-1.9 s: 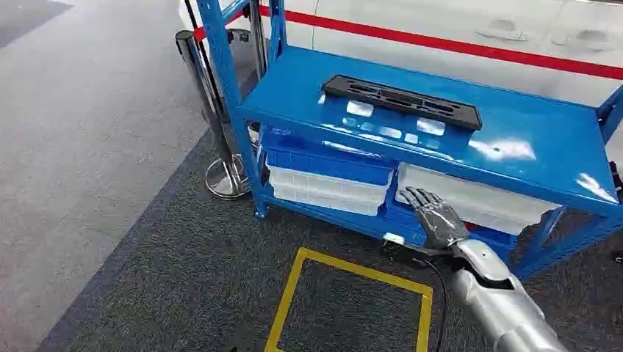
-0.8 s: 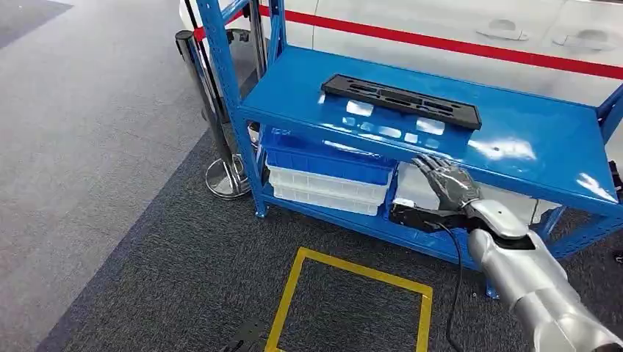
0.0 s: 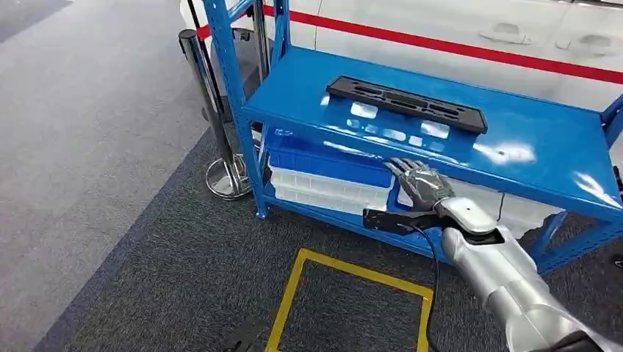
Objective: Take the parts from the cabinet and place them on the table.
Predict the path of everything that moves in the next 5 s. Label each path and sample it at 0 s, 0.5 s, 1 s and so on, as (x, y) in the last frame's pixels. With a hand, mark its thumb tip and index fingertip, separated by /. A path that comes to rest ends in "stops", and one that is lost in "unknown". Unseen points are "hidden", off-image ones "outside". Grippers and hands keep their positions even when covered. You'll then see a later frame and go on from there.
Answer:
black license plate holder: (407, 104) (385, 108) (391, 116) (393, 116) (393, 122) (377, 142) (369, 163) (370, 184) (372, 206) stops
right robot hand: (402, 191)/(386, 163) (405, 192)/(389, 169) (405, 167)/(388, 141) (401, 167)/(382, 142) (395, 178)/(378, 154) (396, 186)/(380, 164) (394, 196)/(379, 174) (391, 208)/(376, 185) (387, 219)/(373, 195) stops

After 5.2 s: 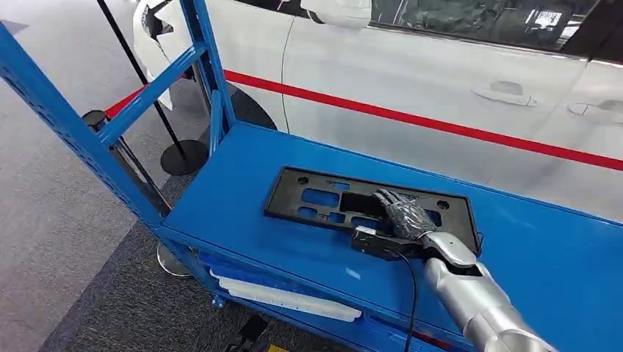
black license plate holder: (372, 209) (372, 209) (373, 208) (376, 206) (377, 206) (380, 206) (394, 198) (417, 147) (430, 101) stops
right robot hand: (386, 221)/(374, 193) (385, 219)/(372, 191) (385, 218)/(375, 194) (386, 218)/(380, 201) (387, 218)/(380, 201) (391, 217)/(384, 200) (403, 208)/(395, 191) (424, 155)/(415, 138) (438, 107)/(428, 90) stops

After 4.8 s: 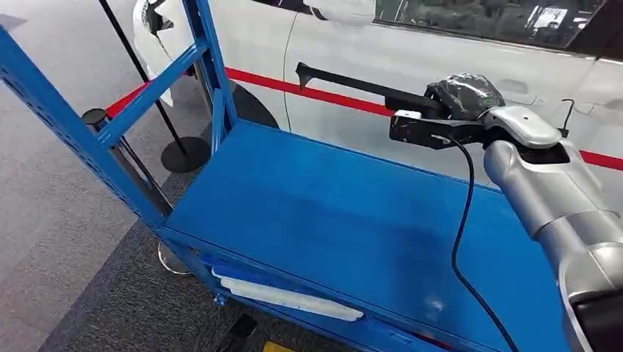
black license plate holder: (430, 102) (432, 99) (424, 101) (440, 95) (458, 89) (472, 83) (478, 78) (484, 76) (488, 84) (492, 89) (496, 84)
right robot hand: (438, 108)/(427, 91) (440, 105)/(429, 88) (433, 107)/(422, 89) (448, 101)/(436, 83) (467, 95)/(456, 75) (482, 89)/(470, 69) (488, 85)/(477, 64) (494, 82)/(483, 62) (499, 90)/(487, 71) (503, 95)/(492, 77) (507, 90)/(499, 71)

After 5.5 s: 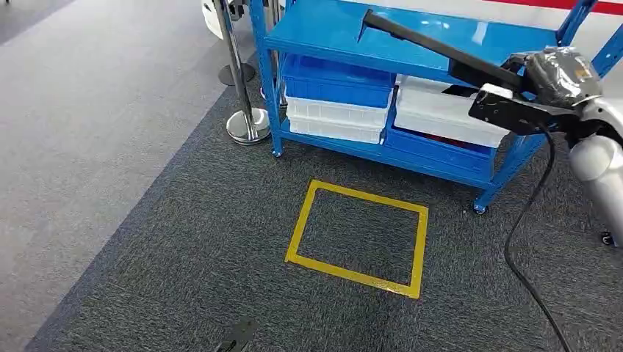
black license plate holder: (500, 78) (508, 81) (521, 77) (545, 72) (578, 83) (588, 106) (570, 132) (565, 125) (561, 118) (568, 104) (570, 146)
right robot hand: (510, 86)/(506, 65) (518, 90)/(516, 69) (531, 87)/(531, 66) (556, 82)/(559, 62) (590, 94)/(597, 75) (600, 119)/(608, 105) (580, 143)/(588, 129) (576, 135)/(584, 120) (571, 127)/(580, 111) (586, 119)/(609, 93) (584, 138)/(607, 113)

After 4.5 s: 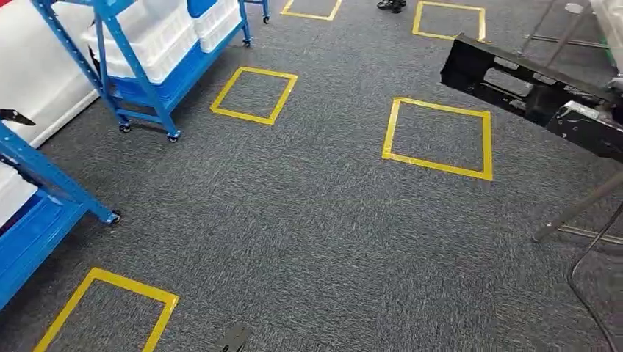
black license plate holder: (568, 104) (570, 146) (590, 141) (600, 143) (611, 134) (600, 136) (590, 132) (580, 129) (579, 129) (574, 134) (572, 136)
right robot hand: (586, 119)/(609, 93) (584, 138)/(607, 113) (604, 136)/(622, 113) (613, 138)/(622, 113) outside outside outside (593, 119)/(613, 96) (593, 120)/(614, 96) (586, 127)/(608, 99) (583, 130)/(605, 100)

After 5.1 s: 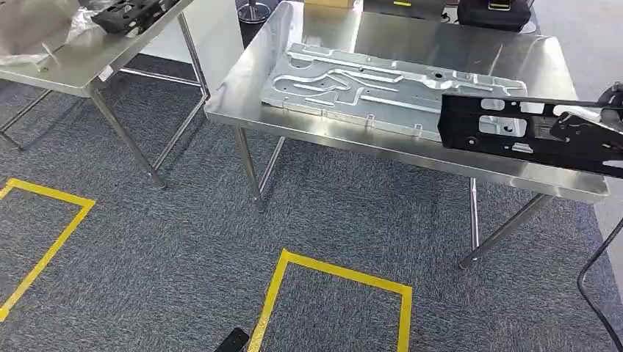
black license plate holder: (572, 135) (580, 141) (574, 139) (519, 113) (478, 120) (427, 128) (457, 99) (433, 108) (410, 116) (397, 122) (393, 127)
right robot hand: (583, 129)/(605, 99) (593, 134)/(617, 107) (579, 128)/(602, 99) (510, 103)/(518, 74) (455, 116)/(458, 87) (417, 123)/(418, 98) (440, 96)/(441, 72) (419, 103)/(419, 80) (399, 111)/(397, 88) (390, 116)/(387, 93) (389, 120)/(385, 96)

